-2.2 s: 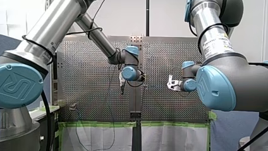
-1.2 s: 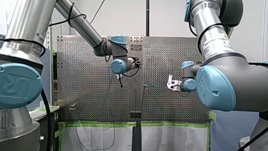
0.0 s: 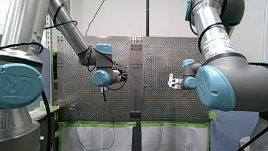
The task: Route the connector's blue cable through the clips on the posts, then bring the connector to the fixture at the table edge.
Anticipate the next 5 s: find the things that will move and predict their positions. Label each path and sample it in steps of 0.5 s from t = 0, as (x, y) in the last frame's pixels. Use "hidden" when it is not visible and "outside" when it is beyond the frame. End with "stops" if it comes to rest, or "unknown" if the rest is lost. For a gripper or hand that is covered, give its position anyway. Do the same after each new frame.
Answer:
thin blue cable: (115, 104) (116, 102) (118, 98) (120, 95) (121, 95) (122, 94) stops
robot's left gripper: (125, 76) (120, 85) (116, 91) (116, 86) stops
robot's right gripper: (178, 86) (179, 74) (186, 62) (193, 59) (197, 60) (203, 59) (203, 60) (201, 61) (201, 62) (204, 63) (202, 63)

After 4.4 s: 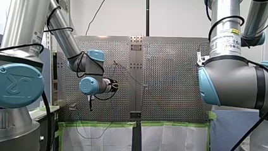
robot's right gripper: (204, 63) (203, 63) (201, 64) (199, 63) stops

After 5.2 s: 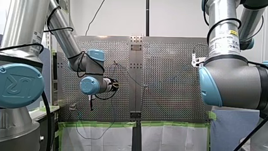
robot's left gripper: (117, 85) (117, 85) (117, 85) (117, 85) (117, 85) (117, 85) (117, 85) (117, 85) (117, 84) (118, 80) (115, 80)
robot's right gripper: (198, 63) (198, 63) (198, 64) (199, 63) (200, 63) (201, 63) (205, 65) (206, 66) (205, 60) (193, 62) (183, 64)

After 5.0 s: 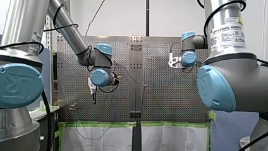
robot's left gripper: (115, 80) (116, 80) (116, 80) (113, 80) (112, 80) stops
robot's right gripper: (183, 64) (175, 67) (163, 70) (157, 73) (148, 80) (150, 81) (152, 80) stops

